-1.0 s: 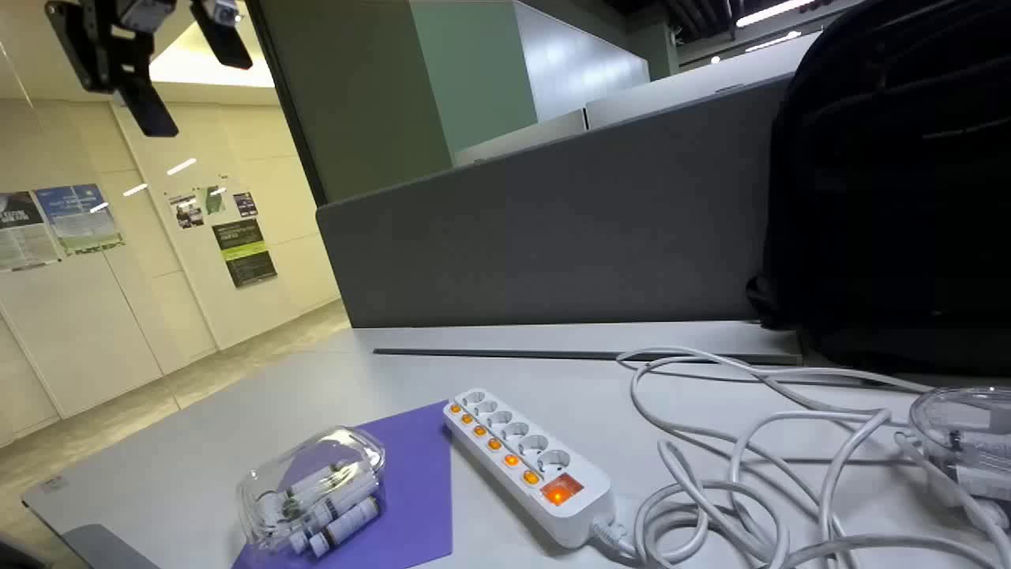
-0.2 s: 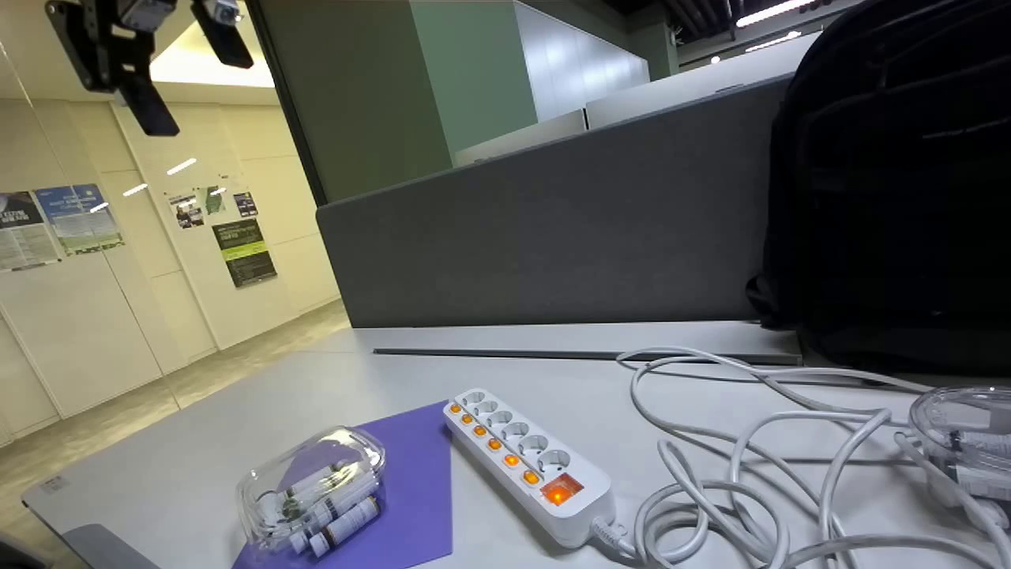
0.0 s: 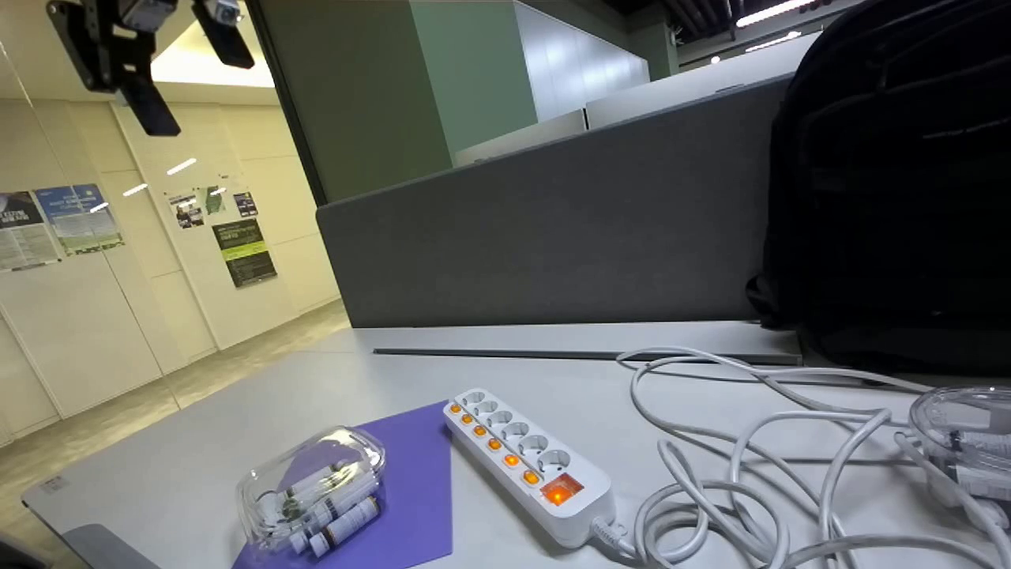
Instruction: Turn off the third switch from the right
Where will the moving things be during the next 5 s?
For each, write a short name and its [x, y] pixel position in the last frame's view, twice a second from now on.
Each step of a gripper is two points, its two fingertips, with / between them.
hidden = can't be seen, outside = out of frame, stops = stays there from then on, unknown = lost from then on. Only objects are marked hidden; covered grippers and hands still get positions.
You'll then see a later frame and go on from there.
gripper: [240, 65]/[169, 128] [341, 120]/[272, 165] [448, 202]/[385, 227] [457, 281]/[432, 288] [476, 338]/[476, 338] [478, 343]/[478, 343] [483, 392]/[482, 392] [490, 425]/[490, 425] [493, 439]/[492, 439] [512, 450]/[512, 450] [515, 462]/[515, 462]

